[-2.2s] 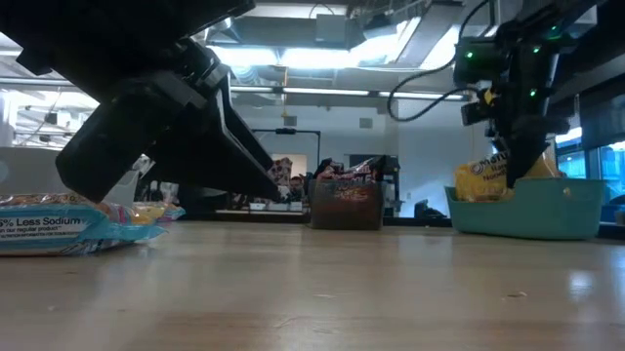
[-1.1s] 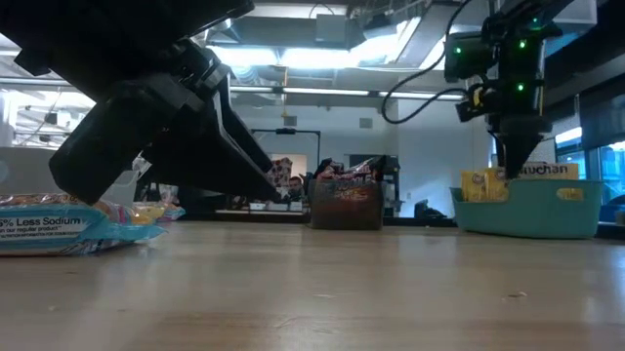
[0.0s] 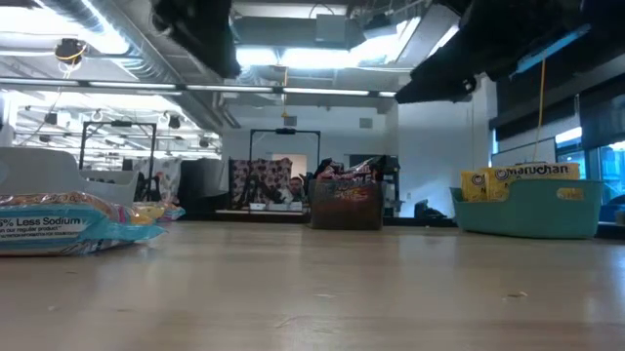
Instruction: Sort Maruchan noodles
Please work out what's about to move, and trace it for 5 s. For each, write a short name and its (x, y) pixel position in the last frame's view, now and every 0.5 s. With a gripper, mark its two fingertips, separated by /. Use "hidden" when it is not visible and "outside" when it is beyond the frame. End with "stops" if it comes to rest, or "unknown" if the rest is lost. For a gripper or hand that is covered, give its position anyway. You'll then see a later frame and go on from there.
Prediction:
yellow Maruchan noodle packet: (119, 214) (119, 214) (119, 214) (119, 214) (135, 214) (193, 214) (194, 215) (194, 215) (226, 218) (257, 221) (288, 223)
robot's left gripper: (228, 76)/(239, 75) (200, 133)/(210, 135) (155, 168)/(161, 170) (128, 195)/(132, 197) (158, 208)/(162, 209) (219, 205)/(222, 204) (233, 192)/(237, 191) (196, 195)/(200, 197) (206, 210)/(210, 212) (227, 210)/(231, 210) (289, 222)/(293, 221)
robot's right gripper: (410, 81)/(398, 99) (392, 125)/(381, 128) (388, 124)/(376, 123) (388, 122)/(377, 124) (382, 110)/(373, 116) stops

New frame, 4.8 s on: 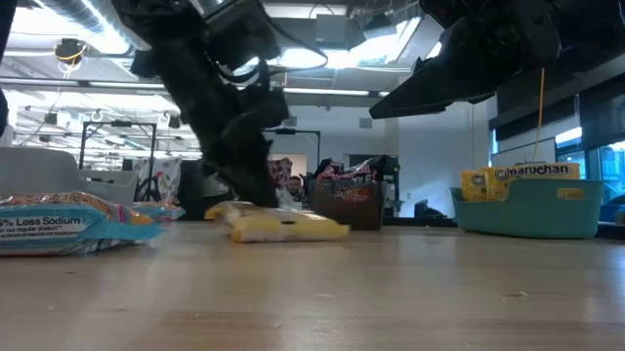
yellow Maruchan noodle packet: (276, 222) (304, 225) (332, 228) (334, 221) (329, 212) (322, 203) (324, 209) (321, 208) (326, 196) (368, 156) (438, 99)
robot's left gripper: (260, 218)/(263, 218) (325, 206)/(328, 204) (311, 139)/(313, 138) (296, 206)/(297, 209) (266, 232)/(267, 235) (269, 230)/(270, 233) (273, 225)/(274, 228) (274, 224)/(275, 226) (275, 190)/(275, 193) (270, 170)/(270, 171) (272, 167)/(272, 169)
robot's right gripper: (384, 105)/(373, 115) (382, 102)/(373, 114) (380, 106)/(391, 145) (364, 189)/(385, 228) (352, 190)/(372, 232) (323, 168)/(347, 215) (298, 187)/(326, 234) (302, 198)/(314, 220) (305, 190)/(313, 206) (345, 149)/(349, 159) (435, 88)/(436, 97)

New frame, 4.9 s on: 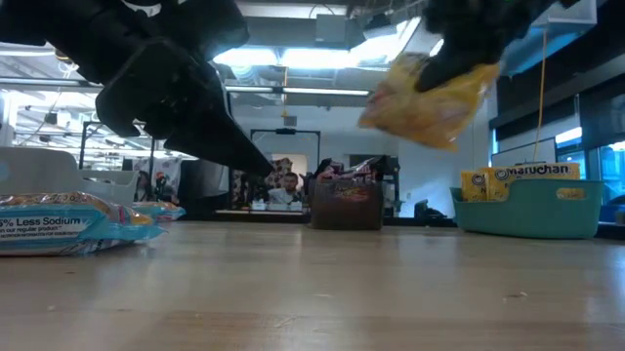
yellow Maruchan noodle packet: (430, 100) (471, 94) (513, 87) (538, 98) (541, 117) (538, 135) (536, 154) (535, 173) (536, 185) (539, 186) (541, 187)
robot's left gripper: (270, 169)/(270, 171) (275, 163)/(276, 164) (278, 163)/(279, 164) (278, 163)/(279, 164) (278, 163)/(279, 164) (279, 162)/(279, 163) (278, 163)/(279, 163) (279, 162)/(279, 163) (279, 162)/(280, 163) (280, 159)/(282, 161) (290, 145)/(294, 147)
robot's right gripper: (412, 93)/(414, 103) (504, 92)/(500, 98) (524, 93)/(517, 99) (530, 94)/(523, 98) (529, 115)/(523, 115) (533, 143)/(528, 142) (530, 161)/(525, 159) (531, 177)/(525, 174) (533, 193)/(521, 185) (541, 163)/(532, 157) (494, 132)/(493, 129)

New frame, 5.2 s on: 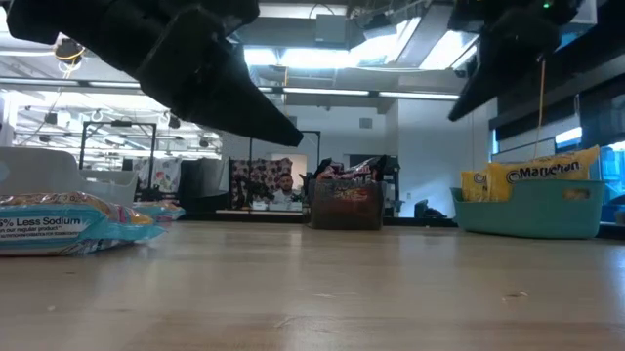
blue-edged Maruchan beef ramen packet: (44, 224) (44, 224) (44, 224) (50, 225) (56, 225) (74, 225) (142, 226) (210, 226) (265, 226) stops
robot's left gripper: (294, 139)/(300, 140) (295, 136)/(291, 128) (139, 150)/(109, 122) (75, 203)/(28, 191) (98, 168)/(52, 149) (92, 204)/(40, 196) (188, 202)/(157, 201) (303, 192)/(300, 189) (243, 149)/(244, 147) (214, 197)/(211, 204) (226, 208)/(232, 199)
robot's right gripper: (457, 118)/(454, 120) (457, 96)/(441, 117) (446, 116)/(430, 136) (434, 137)/(417, 156) (433, 137)/(417, 156) (433, 137)/(417, 156) (418, 104)/(401, 128) (406, 89)/(393, 116) (406, 92)/(390, 118) (367, 133)/(343, 154) (315, 152)/(291, 165)

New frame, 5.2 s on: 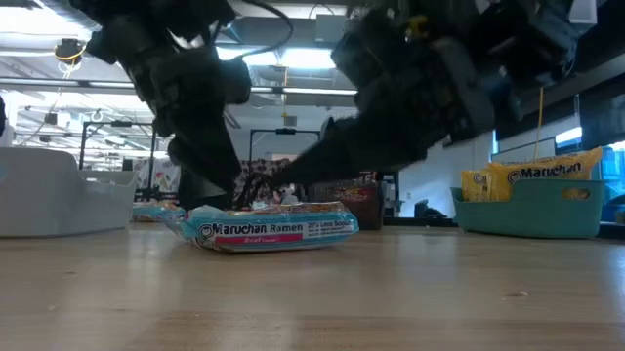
blue-edged Maruchan beef ramen packet: (265, 226) (270, 228) (263, 211) (259, 208) (259, 216) (258, 223) (259, 217) (260, 204) (258, 203) (271, 207) (259, 186)
robot's left gripper: (232, 190)/(237, 176) (223, 192)/(227, 176) (220, 196)/(230, 177) (229, 190)/(241, 162) (223, 232)/(238, 214) (230, 228)/(242, 202) (225, 234)/(238, 212) (241, 218)/(254, 189) (262, 196)/(274, 163) (274, 229)/(287, 205) (275, 217)/(280, 201)
robot's right gripper: (294, 165)/(278, 176) (298, 195)/(278, 209) (306, 213)/(287, 228) (306, 212)/(286, 227) (302, 207)/(284, 222) (298, 205)/(281, 220) (271, 204)/(264, 212) (281, 231)/(272, 233) (284, 237)/(275, 239) (283, 238)/(275, 238) (295, 190)/(286, 201)

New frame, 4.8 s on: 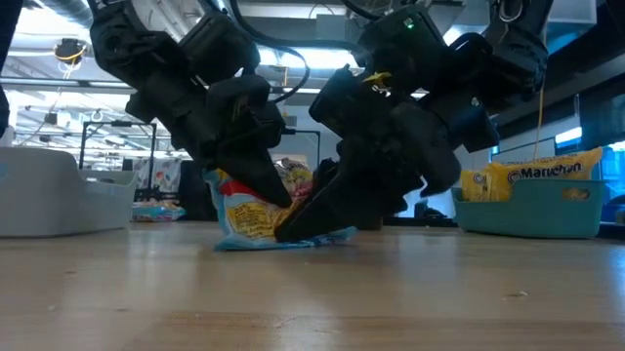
blue-edged Maruchan beef ramen packet: (273, 207) (236, 155) (181, 105) (112, 100) (94, 147) (118, 168) (129, 180) (132, 187) stops
white plastic bin: (41, 192) (41, 192) (41, 192) (41, 192) (50, 193) (71, 193) (84, 194) (93, 194) stops
robot's left gripper: (279, 222)/(286, 206) (255, 189)/(256, 171) (194, 118)/(190, 107) (111, 102)/(102, 102) (98, 152)/(86, 154) (123, 170)/(115, 174) (137, 175)/(125, 180) (147, 165)/(134, 176) (167, 144)/(158, 156) (204, 118)/(206, 112) (255, 71)/(248, 38)
robot's right gripper: (284, 237)/(276, 238) (374, 156)/(352, 168) (396, 209)/(370, 207) (384, 194)/(359, 195) (384, 194)/(359, 195) (384, 194)/(360, 195) (388, 190)/(360, 194) (386, 180)/(357, 187) (386, 181)/(357, 187) (408, 152)/(376, 167) outside/(589, 110)

